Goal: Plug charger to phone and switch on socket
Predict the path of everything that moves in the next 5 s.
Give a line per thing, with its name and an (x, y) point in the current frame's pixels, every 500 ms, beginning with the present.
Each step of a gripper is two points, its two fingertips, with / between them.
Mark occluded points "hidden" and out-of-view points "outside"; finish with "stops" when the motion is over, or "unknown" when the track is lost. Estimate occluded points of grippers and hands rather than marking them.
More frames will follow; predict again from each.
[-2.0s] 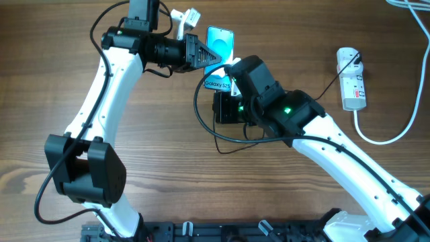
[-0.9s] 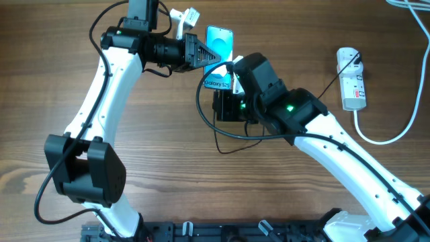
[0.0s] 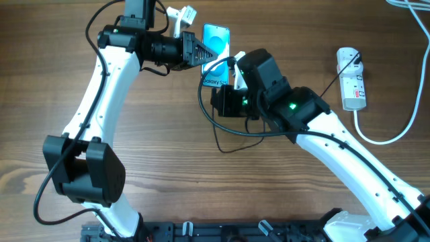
blue-screen Galaxy phone: (216, 55) (213, 68) (212, 97) (221, 103) (220, 97) (221, 100) stops
robot's left gripper: (216, 59)/(216, 59) (209, 69)/(209, 69) (212, 98)/(212, 98) (223, 102)/(223, 102) (214, 100)/(223, 99) (204, 107)/(219, 105) (161, 64)/(196, 59) (148, 63)/(185, 59) stops
robot's right gripper: (213, 98)/(216, 98) (212, 102)/(244, 105) (226, 113)/(260, 117) (226, 114)/(260, 117) (227, 115)/(261, 119) (233, 122)/(267, 126) (246, 115)/(280, 121) (358, 46)/(388, 71) (386, 68)/(410, 94) (368, 79)/(392, 99) (363, 76)/(387, 96)

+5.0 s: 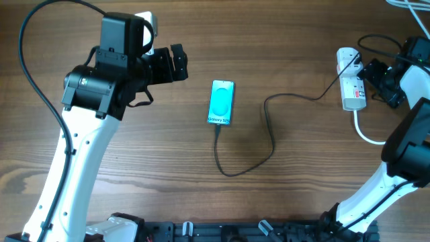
robot's right gripper: (363, 76)/(387, 96) (363, 77)/(386, 97) (360, 77)/(382, 98) (356, 83)/(378, 105) (378, 62)/(404, 89) (349, 107)/(380, 129) (344, 133)/(367, 161) (345, 133)/(367, 161) (340, 126)/(369, 147) (314, 131)/(350, 131) (300, 129)/(338, 118)

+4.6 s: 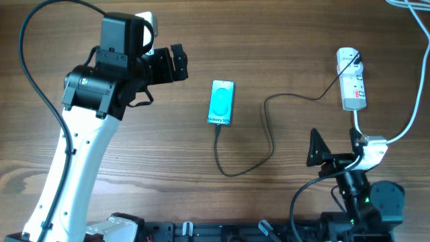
robot's left gripper: (148, 64)/(185, 59) (148, 64)/(185, 59) (148, 64)/(185, 59) (148, 64)/(185, 59) (148, 64)/(185, 59) (148, 64)/(185, 59) (148, 64)/(185, 59) (148, 64)/(185, 59) (147, 64)/(185, 59) (136, 78)/(176, 73) (138, 94)/(174, 93)
robot's right gripper: (313, 129)/(350, 128) (299, 128)/(338, 117) (299, 127)/(337, 116) (299, 128)/(336, 119) (305, 126)/(342, 121) stops

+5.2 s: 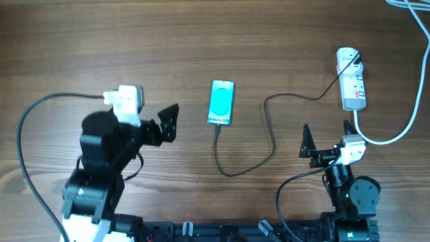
robot's left gripper: (143, 103)/(176, 106) (135, 125)/(170, 134) (133, 131)/(168, 141) (129, 121)/(165, 132) (124, 119)/(160, 127) (121, 127)/(156, 130) (120, 127)/(156, 130) (114, 128)/(151, 129) stops

